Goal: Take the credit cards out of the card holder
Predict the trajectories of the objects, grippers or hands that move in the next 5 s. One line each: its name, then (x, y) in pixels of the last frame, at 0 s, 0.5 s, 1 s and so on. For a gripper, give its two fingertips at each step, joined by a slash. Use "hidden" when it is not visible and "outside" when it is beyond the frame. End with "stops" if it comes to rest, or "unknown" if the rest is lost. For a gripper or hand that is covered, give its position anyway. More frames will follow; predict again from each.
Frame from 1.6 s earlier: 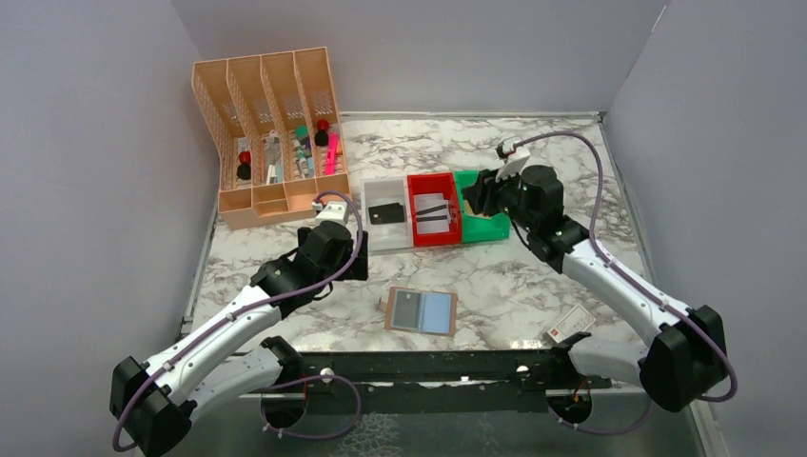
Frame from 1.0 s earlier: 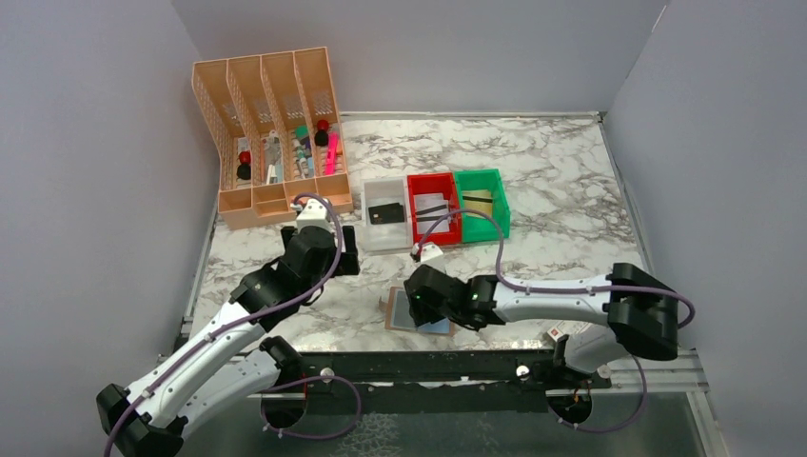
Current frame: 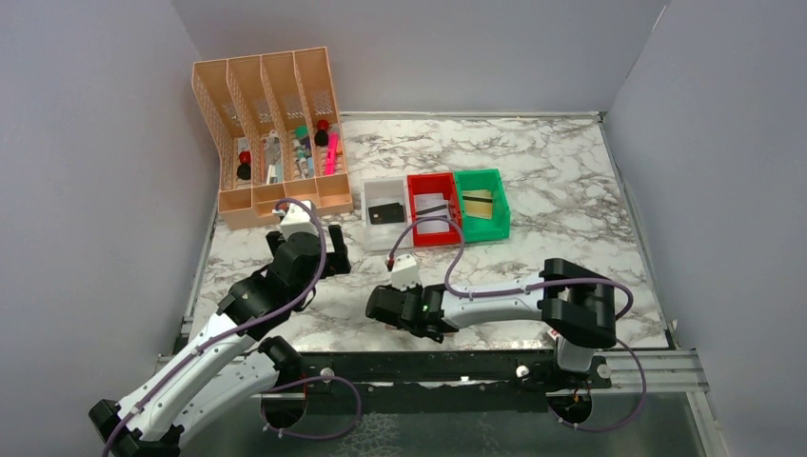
black credit card: hidden hidden (411, 305) (414, 308) hidden hidden (440, 318) stops
robot's left gripper: (305, 250)/(344, 246) (313, 253)/(351, 250) (372, 278)/(399, 278) (397, 289)/(418, 291) (407, 304)/(425, 305) (418, 302)/(429, 302) (439, 295)/(449, 295) (441, 296)/(455, 297) (410, 290)/(428, 291) (418, 303)/(434, 305) (426, 310)/(440, 311)
robot's right gripper: (402, 310)/(412, 307) (413, 307)/(413, 307) (416, 301)/(416, 301) (417, 304)/(417, 304) (418, 306)/(418, 306) (419, 308)/(421, 307) (444, 302)/(452, 302) (462, 298)/(471, 299) (424, 309)/(431, 309) (446, 307)/(454, 308) (444, 307)/(449, 307)

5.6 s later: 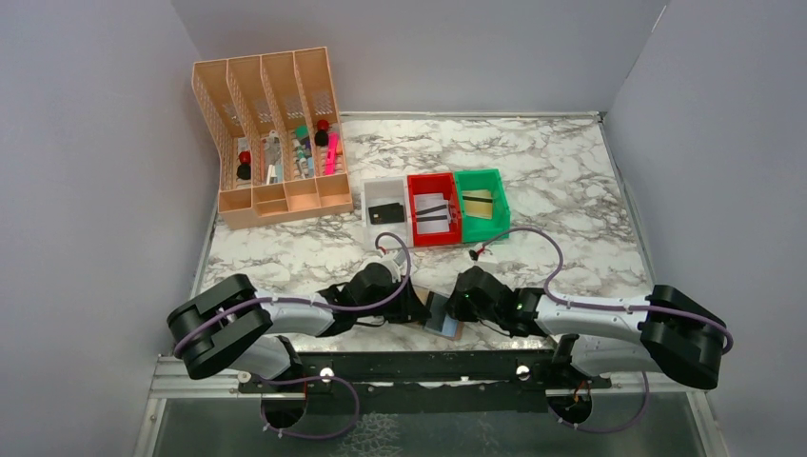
black credit card: (436, 312) (435, 311) (417, 293) (407, 281) (410, 279) (420, 275) (425, 276) (425, 265) (422, 227) (394, 215) (389, 213)
robot's left gripper: (427, 314)/(431, 314) (428, 313)/(428, 313) (411, 295)/(411, 295) (397, 281)/(397, 281) (405, 287)/(405, 287) (412, 281)/(412, 281) (416, 284)/(416, 284) (402, 280)/(419, 282) (322, 245)/(356, 236) (302, 245)/(336, 235) (299, 246)/(333, 236)
robot's right gripper: (444, 307)/(448, 307) (445, 306)/(448, 306) (446, 305)/(450, 306) (433, 296)/(448, 292) (421, 280)/(433, 276) (424, 282)/(432, 282) (423, 281)/(424, 280) (426, 273)/(426, 273) (419, 231)/(419, 231) (394, 209)/(394, 208) (395, 207)/(396, 206)

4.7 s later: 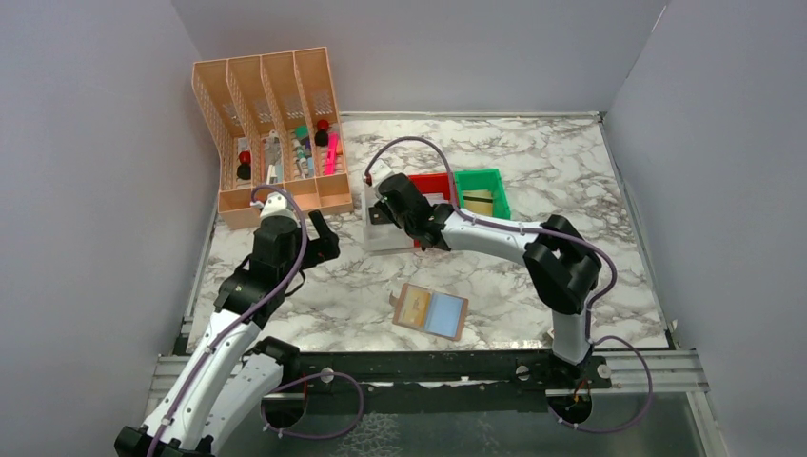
robot's left gripper: (300, 246)/(334, 236) (299, 246)/(333, 236) (299, 247)/(334, 237) (344, 253)/(368, 252) (401, 286)/(418, 292) (408, 304)/(420, 307) (402, 305)/(415, 308) (407, 306)/(412, 307) (411, 308)/(411, 308) (407, 309)/(407, 309) (404, 310)/(404, 310)
robot's right gripper: (397, 204)/(398, 204) (394, 214)/(396, 211) (400, 219)/(407, 209) (431, 274)/(443, 268) (426, 311)/(435, 310) (420, 314)/(428, 315) (422, 314)/(431, 315) (423, 314)/(431, 315) (425, 315)/(428, 315) (431, 313)/(431, 313) (431, 316)/(436, 316)

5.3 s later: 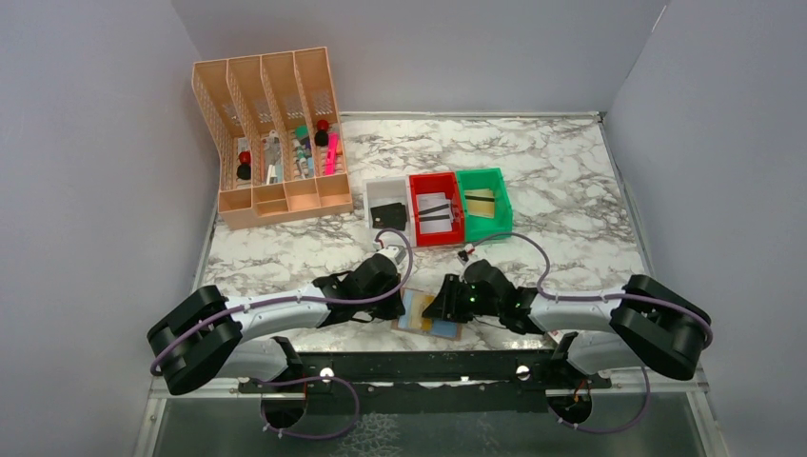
gold credit card: (424, 312) (425, 312) (429, 313) (426, 311) (424, 311) (424, 311) (426, 311) (429, 311) (437, 307) (446, 298) (455, 289)
robot's left gripper: (404, 310)/(404, 310) (404, 310)/(404, 310) (405, 309)/(405, 309) (405, 309)/(405, 309) (405, 309)/(405, 309) (406, 294)/(420, 297) (410, 314)/(420, 316) (419, 319)/(421, 319) (421, 320)/(423, 320) (419, 319)/(422, 320) (370, 250)/(402, 249)
robot's right gripper: (424, 313)/(432, 314) (428, 311)/(429, 311) (438, 314)/(443, 315) (431, 310)/(434, 311) (437, 309)/(437, 309) (433, 309)/(437, 310) (428, 307)/(434, 308) (422, 308)/(427, 309) (432, 307)/(432, 307) (451, 294)/(451, 294) (455, 287)/(456, 287)

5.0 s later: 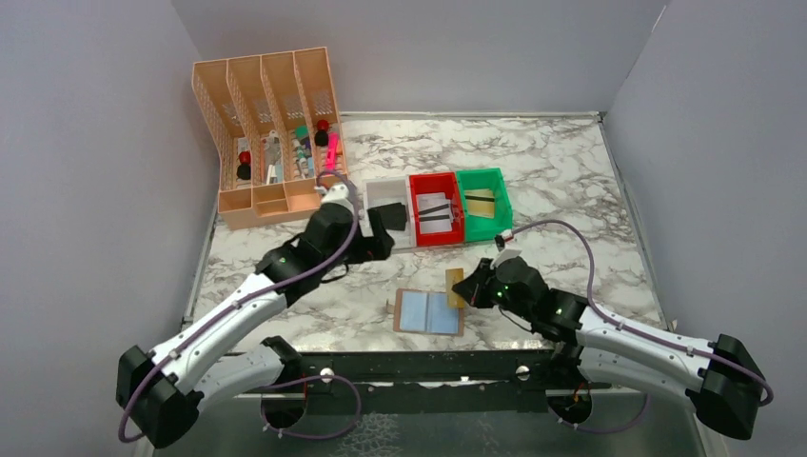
gold credit card: (455, 288) (455, 252) (477, 196) (477, 173) hidden hidden hidden hidden (472, 208) stops
robot's left gripper: (358, 244)/(392, 241) (315, 248)/(351, 244) (311, 246)/(347, 242) (308, 245)/(345, 241) (309, 247)/(346, 243) (309, 247)/(346, 243) (309, 247)/(346, 243) (309, 247)/(346, 243) (309, 247)/(346, 243) (319, 251)/(355, 249) (383, 287)/(409, 295)
robot's right gripper: (455, 286)/(455, 286) (455, 251)/(455, 251) (474, 195)/(475, 195) (476, 173)/(476, 173) (486, 189)/(487, 189) (483, 200)/(483, 200) (477, 195)/(477, 193) (478, 210)/(485, 197) (445, 199)/(459, 194) (434, 298)/(452, 295) (441, 309)/(458, 308)

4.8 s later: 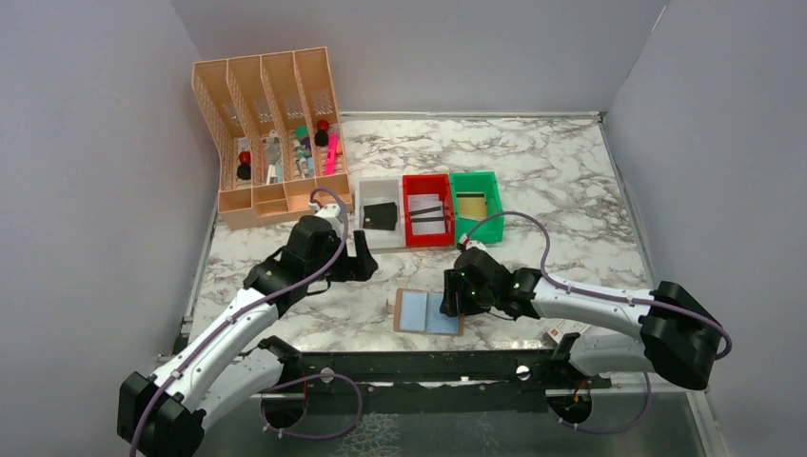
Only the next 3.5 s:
brown card holder: (429, 312) (424, 312) (421, 312) (418, 312) stops
robot's left gripper: (348, 264)/(377, 265) (396, 305)/(421, 313) (397, 318)/(418, 323) (409, 316)/(424, 319) (412, 318)/(424, 320) (386, 310)/(408, 313) (306, 242)/(344, 235) (302, 242)/(340, 236)
robot's right gripper: (441, 308)/(459, 306) (440, 308)/(454, 306) (435, 307)/(450, 306) (429, 308)/(442, 306) (428, 308)/(435, 308) (429, 297)/(451, 295) (475, 219)/(509, 220) (474, 216)/(507, 213)

